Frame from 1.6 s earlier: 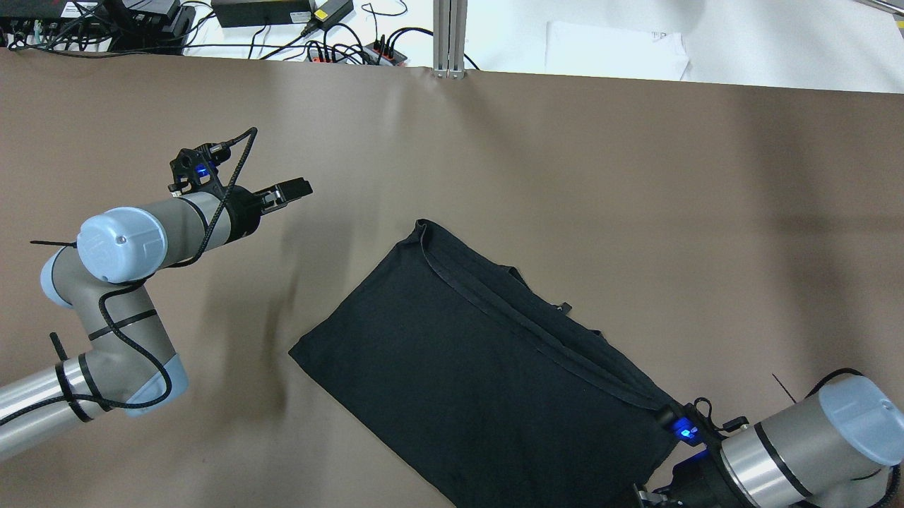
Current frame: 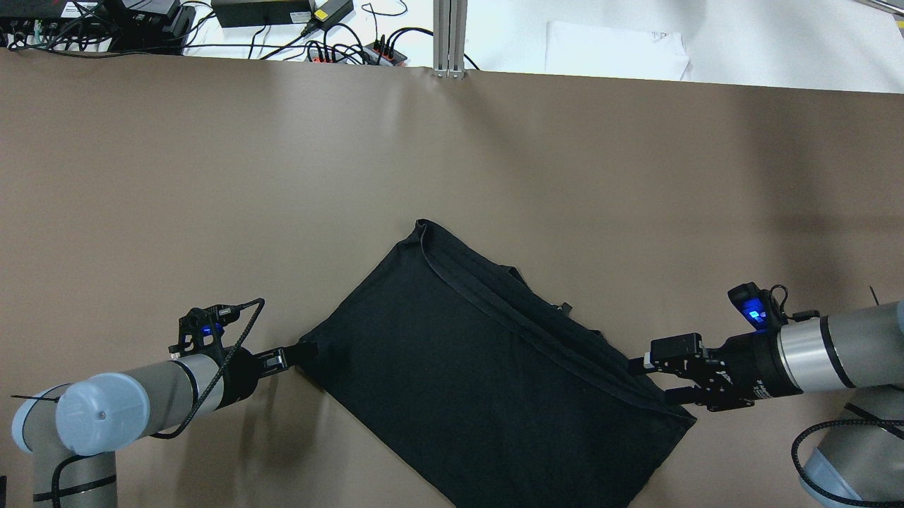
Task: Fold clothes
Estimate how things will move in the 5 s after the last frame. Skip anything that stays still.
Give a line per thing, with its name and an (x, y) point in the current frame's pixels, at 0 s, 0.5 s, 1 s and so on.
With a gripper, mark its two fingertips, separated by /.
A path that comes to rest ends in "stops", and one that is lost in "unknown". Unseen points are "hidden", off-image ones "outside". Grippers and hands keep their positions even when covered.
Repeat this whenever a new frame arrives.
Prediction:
black T-shirt: (494, 385) (494, 385) (494, 385) (494, 385) (489, 377) (481, 357) (459, 324) (452, 301) stops
robot's left gripper: (277, 360)/(318, 347) (286, 366)/(327, 354) (303, 363)/(329, 355) (321, 360)/(322, 359) (321, 337)/(323, 337) (323, 272)/(324, 272) (346, 195)/(347, 195) (367, 154)/(368, 153) (365, 148)/(379, 142) (336, 116)/(380, 102) (301, 130)/(348, 125)
robot's right gripper: (629, 369)/(663, 397) (629, 368)/(663, 397) (630, 369)/(664, 397) (632, 369)/(666, 397) (634, 370)/(668, 399) (632, 370)/(666, 398) (628, 363)/(661, 391) (626, 361)/(659, 387) (627, 361)/(660, 380) (588, 306)/(627, 318) (521, 236)/(567, 243)

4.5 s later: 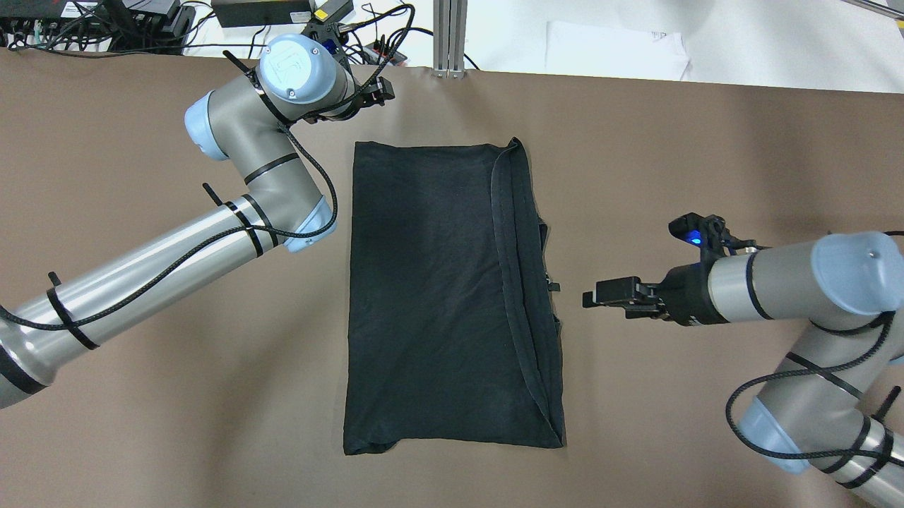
robot's left gripper: (335, 115)/(380, 101) (297, 131)/(344, 126) (280, 136)/(327, 133) (284, 138)/(331, 134) (288, 136)/(335, 132) (289, 136)/(335, 132) (290, 137)/(337, 133) (291, 139)/(337, 134) (291, 139)/(337, 134) (294, 136)/(340, 132) (303, 137)/(349, 132)
robot's right gripper: (582, 300)/(622, 311) (518, 231)/(564, 238) (474, 176)/(520, 177) (473, 182)/(513, 178) (475, 192)/(506, 187) (480, 186)/(494, 183) (481, 184)/(496, 181) (487, 186)/(502, 183) (499, 178)/(500, 178) (527, 176)/(527, 176) (545, 177)/(547, 177)

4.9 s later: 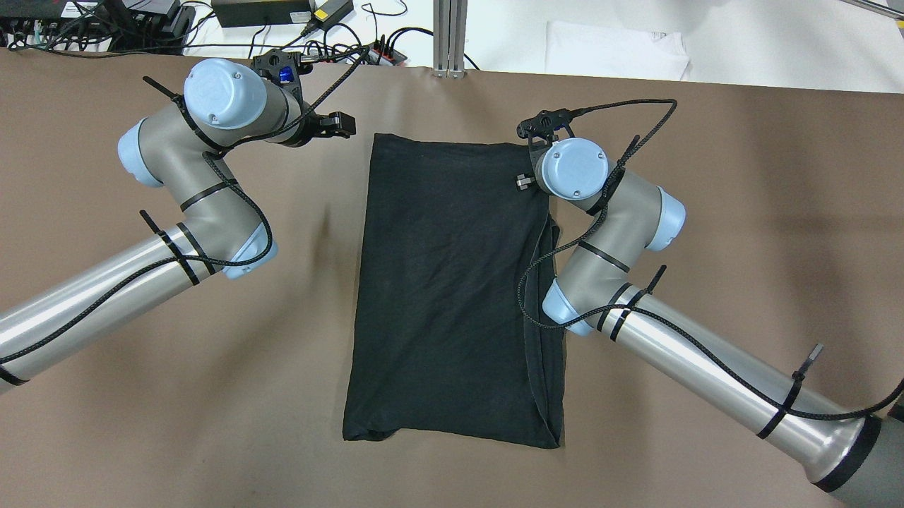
robot's left gripper: (301, 137)/(347, 132) (305, 137)/(351, 132) (305, 137)/(352, 132) (308, 139)/(354, 134) (311, 143)/(357, 137) (313, 145)/(359, 139) (313, 144)/(360, 138) (315, 143)/(361, 137) (316, 143)/(361, 136) stops
robot's right gripper: (545, 177)/(545, 176) (529, 182)/(552, 175) (528, 211)/(573, 201) (524, 233)/(568, 226) (522, 239)/(566, 232) (547, 250)/(591, 242) (564, 262)/(609, 254) (523, 254)/(570, 249) (475, 268)/(523, 270) (478, 286)/(525, 287) (506, 294)/(552, 295)

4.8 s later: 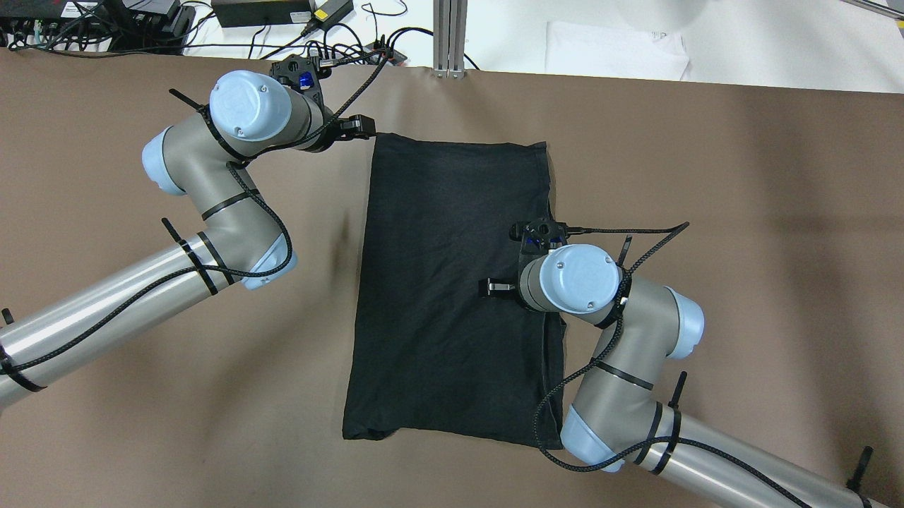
robot's right gripper: (492, 291)/(538, 292) (512, 295)/(557, 297) (516, 284)/(562, 289) (514, 287)/(560, 299) (521, 312)/(565, 325) (525, 349)/(567, 361) (510, 366)/(551, 382) (498, 386)/(539, 402) (489, 413)/(532, 427) (473, 407)/(511, 421) (472, 400)/(475, 401)

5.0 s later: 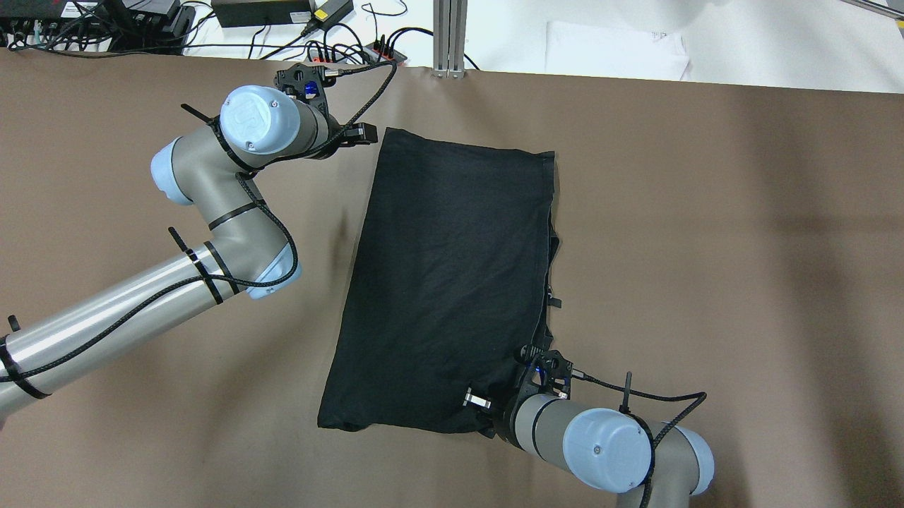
black T-shirt: (445, 286) (444, 284) (442, 284) (442, 284) (443, 282) (444, 280) (444, 278) (444, 278) (446, 278) (450, 290) (459, 330)
robot's left gripper: (321, 144)/(367, 139) (329, 145)/(375, 137) (307, 190)/(350, 175) (299, 267)/(341, 249) (310, 349)/(353, 333) (310, 402)/(354, 389) (315, 412)/(360, 401) (325, 409)/(363, 400) (350, 404)/(358, 402) (364, 403)/(365, 403) (372, 429)/(374, 429)
robot's right gripper: (472, 400)/(475, 401) (469, 394)/(472, 395) (464, 392)/(467, 394) (463, 392)/(466, 394) (466, 386)/(469, 387) (467, 380)/(470, 381) (469, 375)/(472, 377) (470, 375)/(473, 376) (471, 375)/(474, 376) (478, 393)/(481, 395) (498, 451)/(501, 453)

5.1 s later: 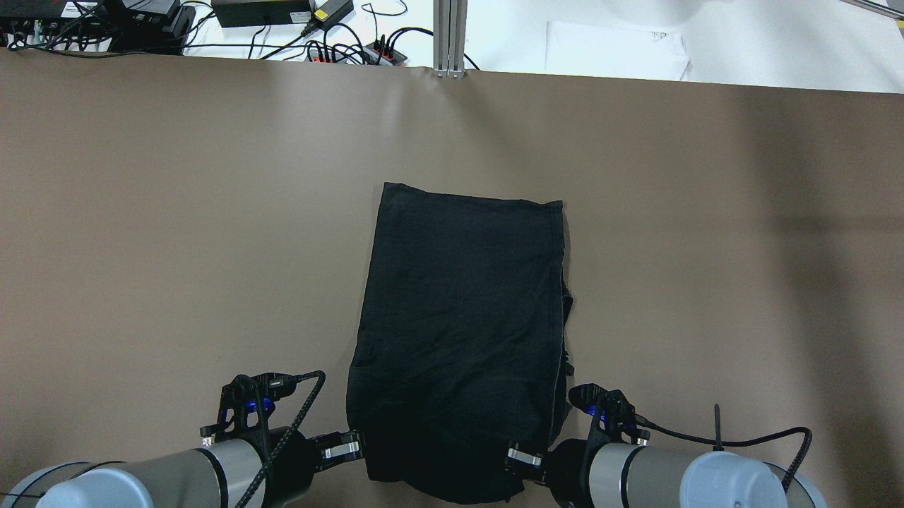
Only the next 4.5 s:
black T-shirt: (462, 341) (461, 319) (465, 286) (464, 279) (463, 272) stops
robot's left gripper: (372, 433)/(374, 433) (366, 409)/(367, 409) (352, 337)/(353, 337) (387, 271)/(388, 270) (383, 229)/(384, 228) (382, 221)/(383, 221) (381, 211)/(401, 203) (340, 186)/(387, 168) (324, 168)/(371, 152) (257, 134)/(307, 127)
robot's right gripper: (498, 459)/(501, 460) (500, 407)/(504, 409) (493, 335)/(496, 337) (498, 276)/(500, 278) (491, 262)/(494, 263) (490, 254)/(493, 255) (482, 236)/(503, 249) (457, 241)/(500, 267) (460, 244)/(507, 264) (552, 201)/(605, 207)

